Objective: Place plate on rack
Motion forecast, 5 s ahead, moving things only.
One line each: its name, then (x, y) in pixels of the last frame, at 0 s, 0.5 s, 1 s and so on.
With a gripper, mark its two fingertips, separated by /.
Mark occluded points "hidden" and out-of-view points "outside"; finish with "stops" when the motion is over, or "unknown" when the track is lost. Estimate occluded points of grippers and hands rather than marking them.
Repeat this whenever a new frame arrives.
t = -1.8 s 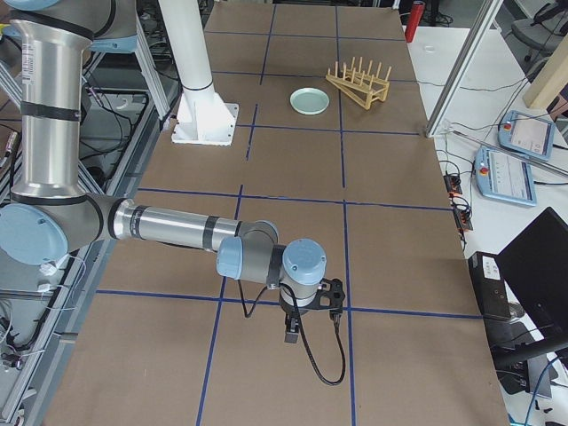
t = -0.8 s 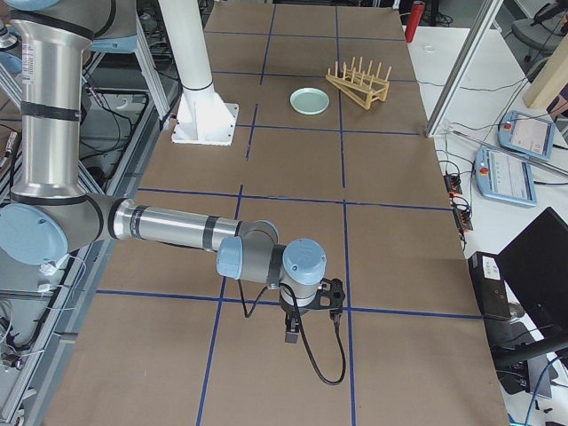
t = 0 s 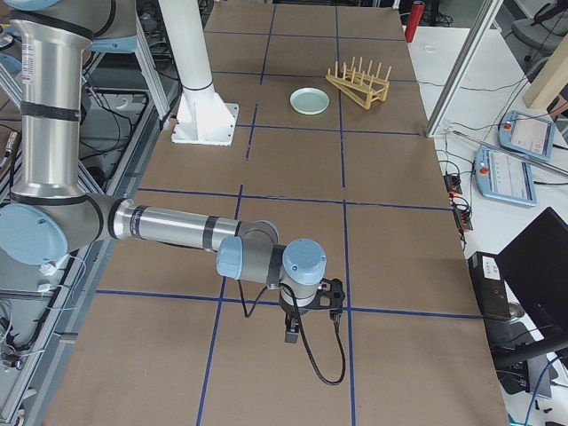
pale green plate: (310, 101) (310, 101) (310, 101) (310, 101) (310, 101) (310, 101) (310, 101) (310, 101) (319, 92) (339, 74) (359, 57)
robot's left gripper: outside (316, 9)/(317, 12) (317, 39)/(321, 44) (307, 72)/(312, 82) (301, 101)/(306, 114) (308, 105)/(311, 118) (311, 109)/(313, 118) (312, 112)/(314, 119) (315, 114)/(316, 115) (339, 85)/(340, 85) (371, 43)/(371, 42)

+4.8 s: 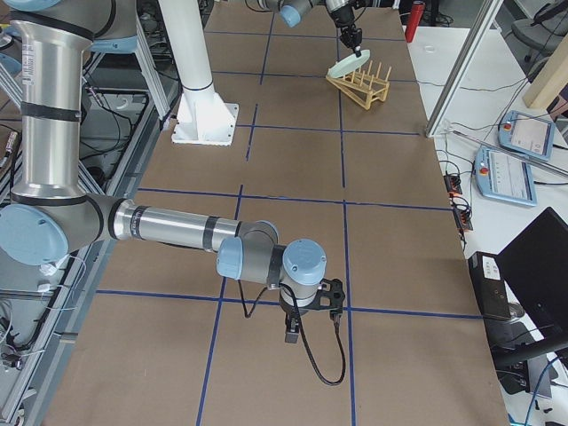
pale green plate: (349, 64) (371, 49) (385, 41) (383, 47) (381, 54) (379, 60) (377, 65) (377, 67) stops
robot's left gripper: (357, 61)/(357, 61) (382, 31)/(382, 30) (394, 30)/(394, 29) (392, 36)/(392, 35) (388, 45)/(388, 44) (384, 53)/(384, 53) (382, 58)/(383, 58) (381, 61)/(381, 61) (380, 62)/(383, 59) (374, 44)/(382, 37) (351, 29)/(354, 31)

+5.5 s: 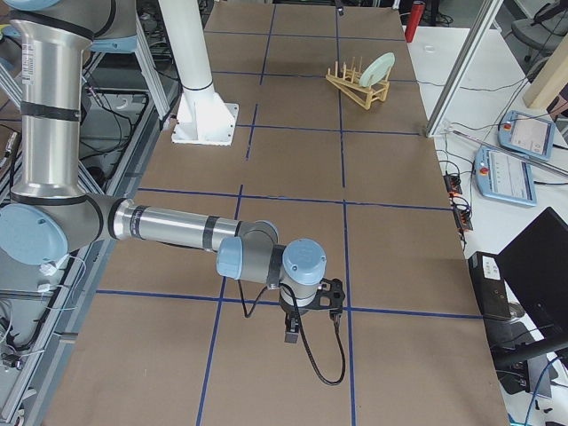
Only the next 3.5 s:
robot's left gripper: (337, 7)/(336, 14) outside outside outside outside outside outside outside

